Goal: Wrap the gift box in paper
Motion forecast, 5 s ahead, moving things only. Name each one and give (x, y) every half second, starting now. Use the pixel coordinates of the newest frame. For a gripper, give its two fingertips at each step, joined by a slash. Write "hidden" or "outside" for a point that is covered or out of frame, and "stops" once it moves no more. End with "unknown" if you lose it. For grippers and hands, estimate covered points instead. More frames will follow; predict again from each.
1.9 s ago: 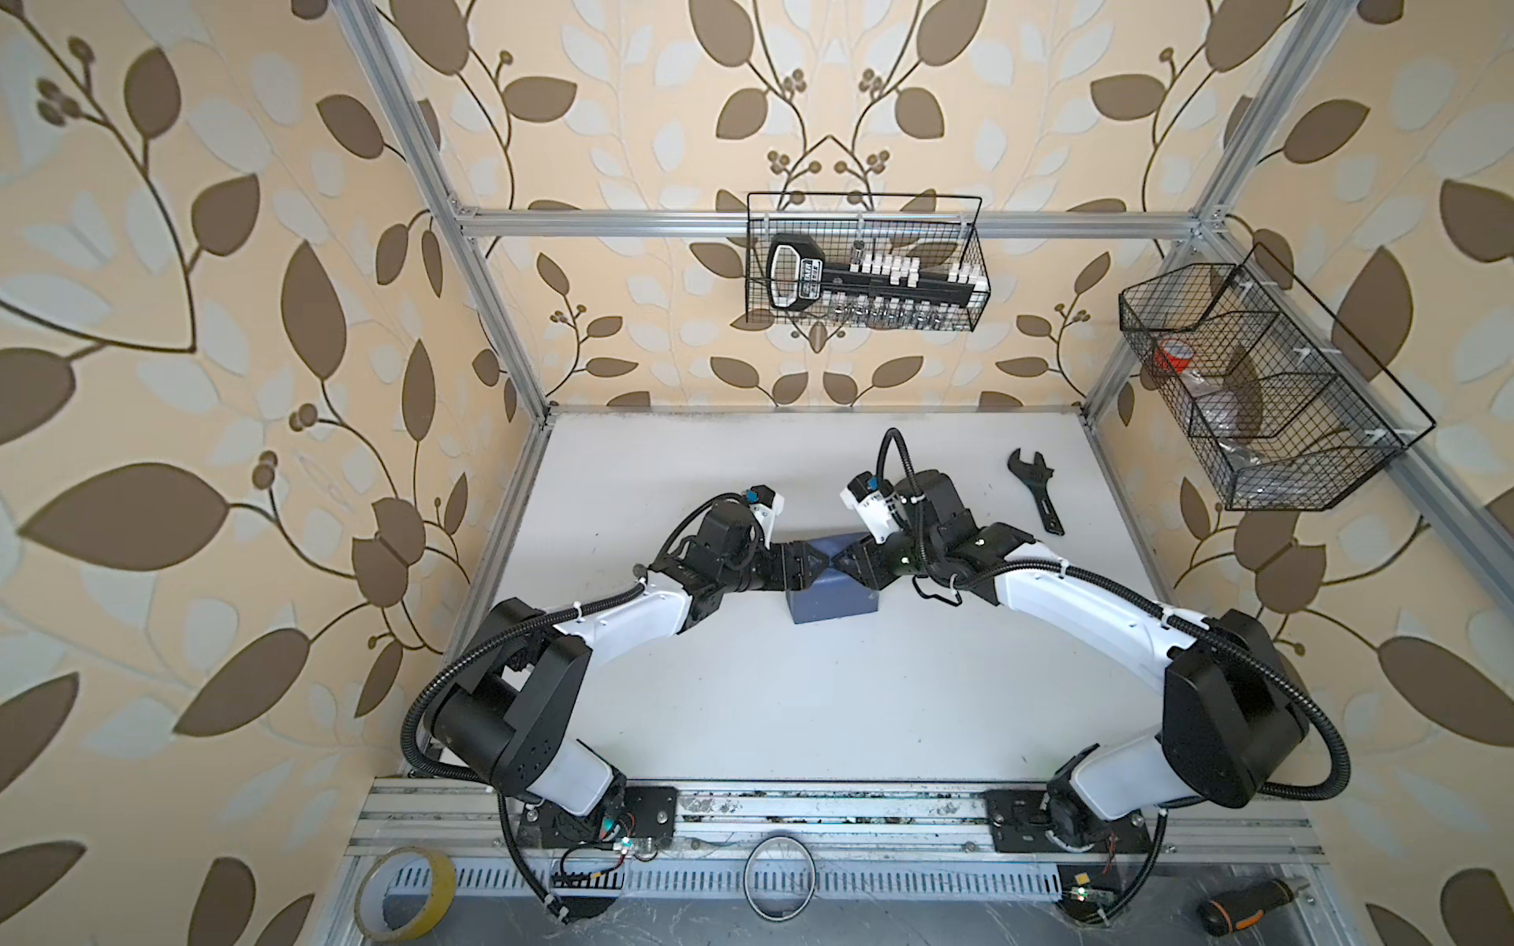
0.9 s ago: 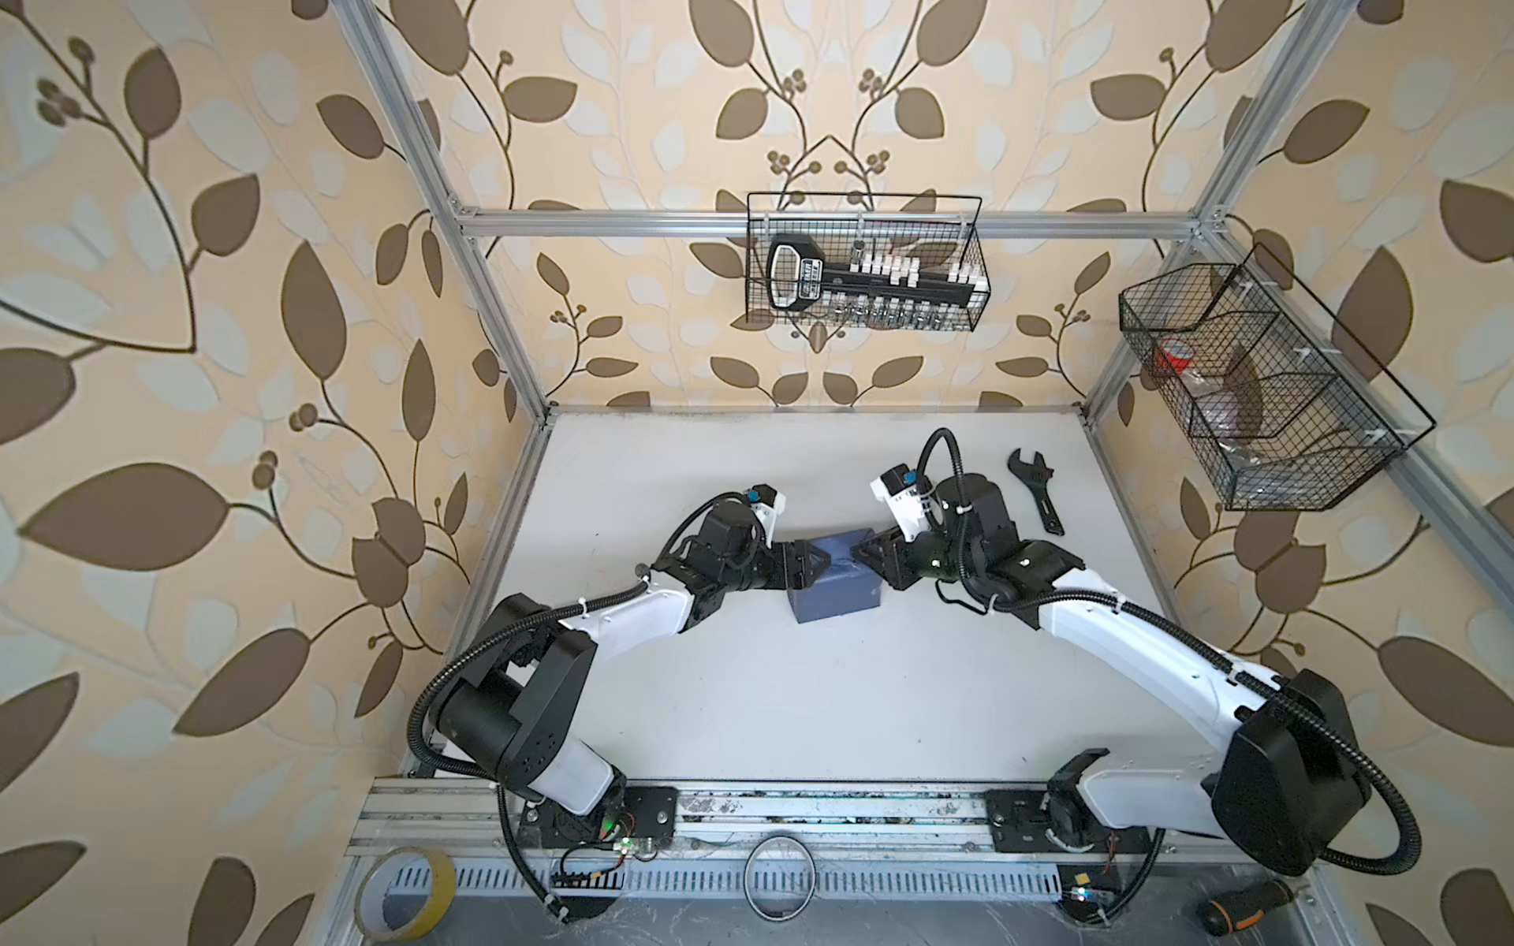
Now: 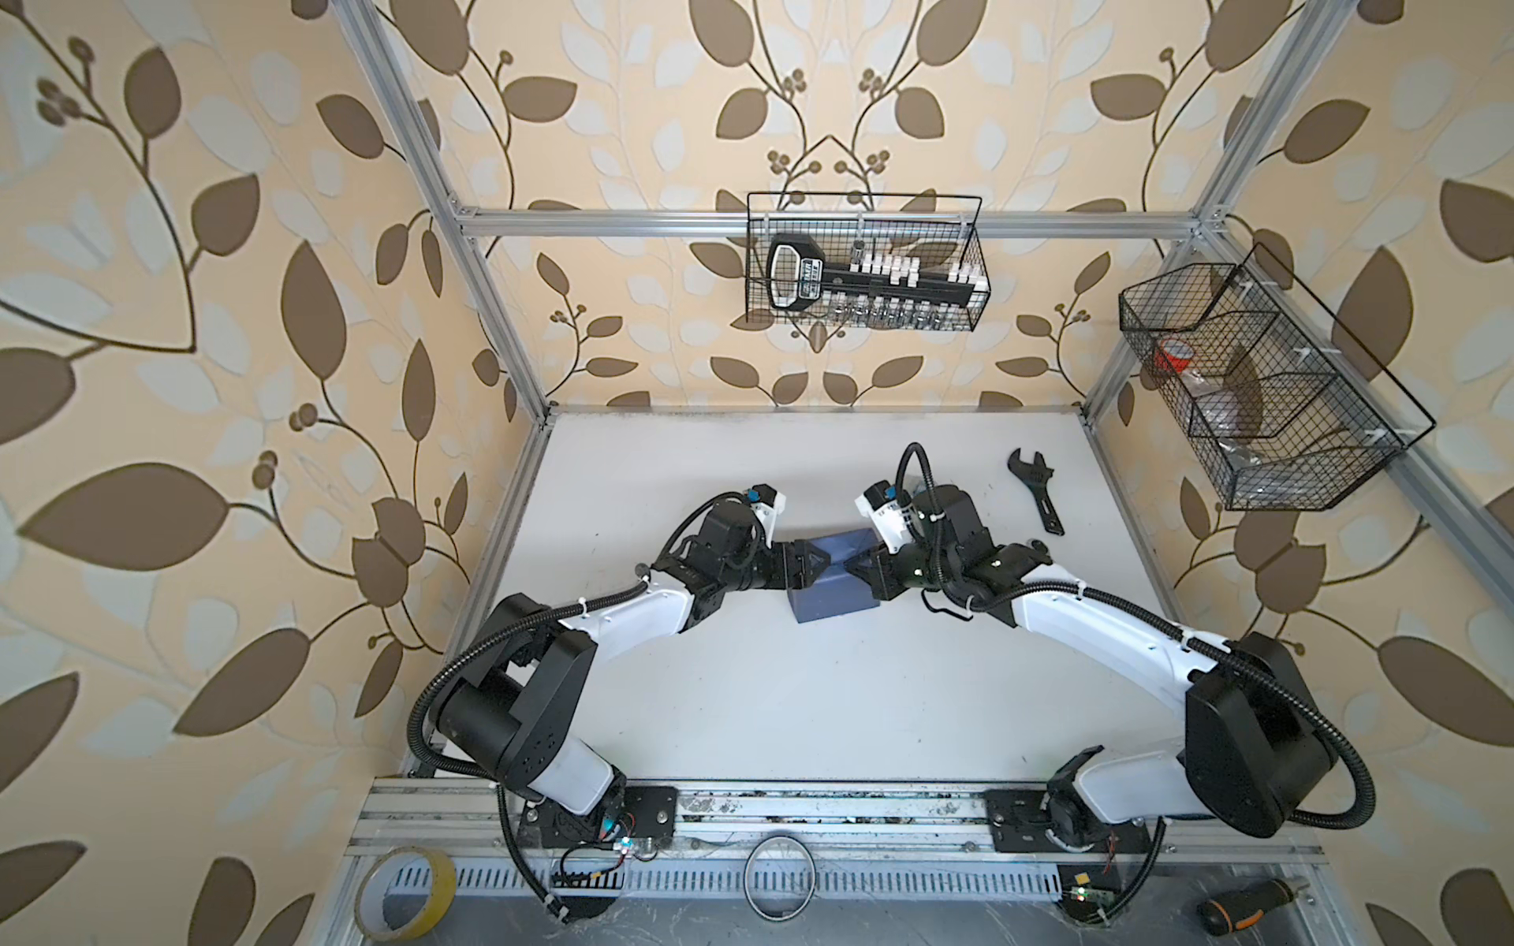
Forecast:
blue paper-wrapped gift box: (833, 577) (833, 577) (833, 575) (833, 575) (834, 575) (836, 574) (837, 570) (833, 550) (813, 508) stops
left gripper: (830, 556)/(830, 563) (830, 556)/(830, 563) (830, 553)/(830, 561) (830, 555)/(830, 562) (832, 554)/(832, 562) (825, 568)/(825, 575) (813, 596)/(812, 606) (824, 549)/(822, 561) (790, 509)/(790, 522) (709, 534)/(709, 553) (677, 540)/(677, 563)
right gripper: (845, 563)/(845, 570) (840, 553)/(840, 561) (835, 542)/(837, 549) (842, 549)/(845, 556) (861, 555)/(862, 562) (881, 564)/(882, 572) (866, 580)/(871, 590) (857, 534)/(864, 549) (878, 504)/(884, 521) (966, 539)/(962, 563) (1001, 543)/(992, 572)

